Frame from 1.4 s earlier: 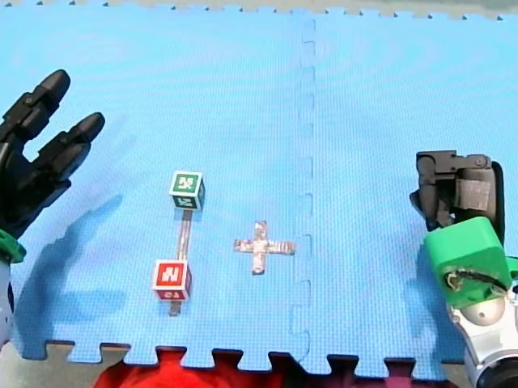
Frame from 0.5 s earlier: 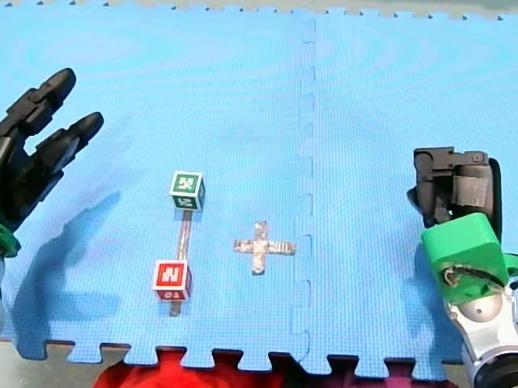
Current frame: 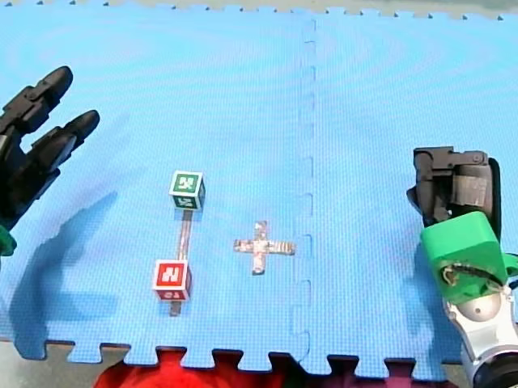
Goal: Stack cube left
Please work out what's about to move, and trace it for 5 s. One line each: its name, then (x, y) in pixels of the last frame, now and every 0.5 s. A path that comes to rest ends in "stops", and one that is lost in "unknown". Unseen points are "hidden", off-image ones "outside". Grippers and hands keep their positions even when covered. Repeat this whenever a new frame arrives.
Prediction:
robot's left hand: (83, 119) (81, 121) (66, 153) (80, 176) (72, 200) (59, 225) (92, 265) (112, 290) (121, 298) stops

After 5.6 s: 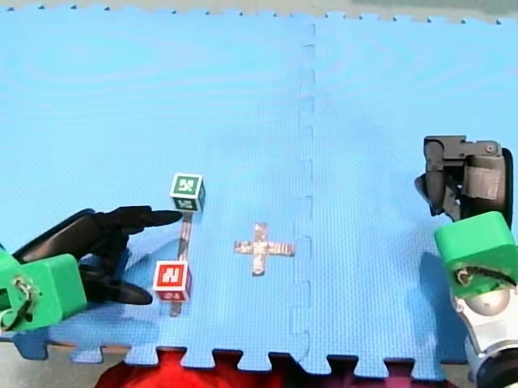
red cube: (172, 281) (174, 281) (174, 281) (175, 281) (174, 281) (174, 278) (192, 233) (208, 217) (230, 214) (242, 220) (245, 222)
robot's left hand: (126, 296) (136, 307) (136, 307) (140, 302) (137, 304) (137, 302) (157, 247) (166, 232) (184, 220) (202, 231) (207, 232)
robot's right hand: (409, 168) (411, 163) (409, 162) (406, 158) (406, 162) (405, 166) (403, 170) (397, 172) (392, 171) (390, 167) (388, 166)

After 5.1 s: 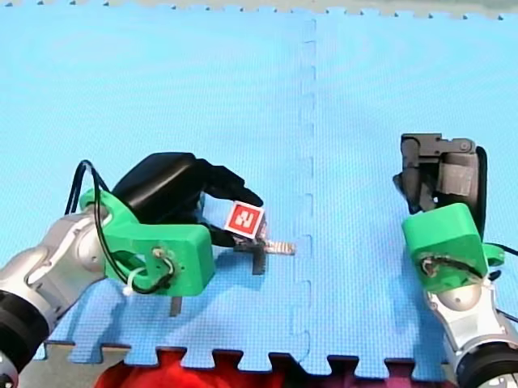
red cube: (245, 222) (253, 226) (262, 228) (265, 231) (266, 236) (252, 241) (241, 237) stops
green cube: (187, 192) hidden hidden hidden hidden (178, 175) (168, 174) stops
robot's left hand: (208, 232) (217, 236) (225, 240) (228, 242) (227, 246) (217, 251) (204, 247) (207, 245) (210, 245) (192, 243) (150, 219)

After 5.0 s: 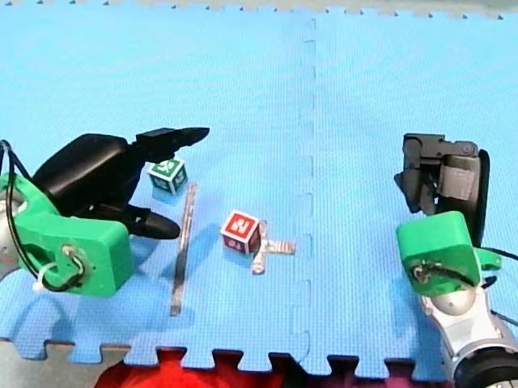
robot's left hand: (150, 219) (112, 210) (105, 211) (111, 209) (136, 193) (136, 180) (130, 192) (117, 198) (134, 193) (142, 203) (136, 203)
robot's right hand: (388, 165) (391, 171) (389, 173) (389, 173) (398, 173) (399, 177) (402, 178) (403, 181) (405, 182) (413, 181) (417, 182)

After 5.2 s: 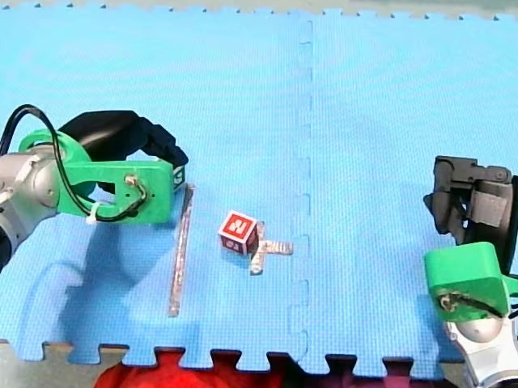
green cube: (167, 174) (165, 175) (166, 178) (158, 172) stops
robot's left hand: (134, 199) (131, 203) (131, 208) (134, 217) (115, 257) (95, 261) (110, 219) (120, 191) (115, 192) (86, 209) (99, 198)
robot's right hand: (418, 185) (420, 191) (422, 192) (420, 192) (418, 188) (417, 185) (412, 185) (408, 186) (408, 187) (421, 194) (422, 194)

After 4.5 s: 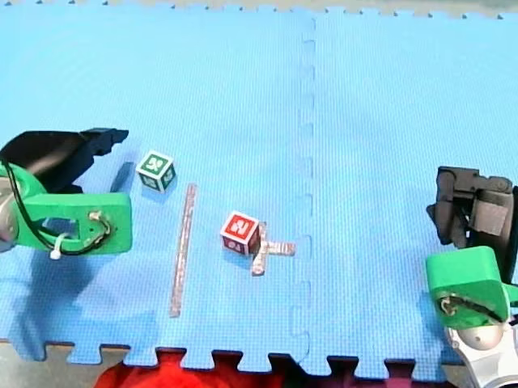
green cube: (156, 171) (156, 171) (156, 171) (156, 171) (156, 171) (149, 169) (143, 167) hidden (153, 207) stops
robot's left hand: (86, 210) (98, 197) (109, 192) (120, 189) (123, 197) (122, 219) (113, 212) (124, 215) (123, 244) (121, 241) (138, 220)
robot's right hand: (421, 194) (423, 194) (421, 192) (423, 191) (424, 194) (429, 202) (436, 205) (433, 205) (431, 203) (431, 194) (422, 197)

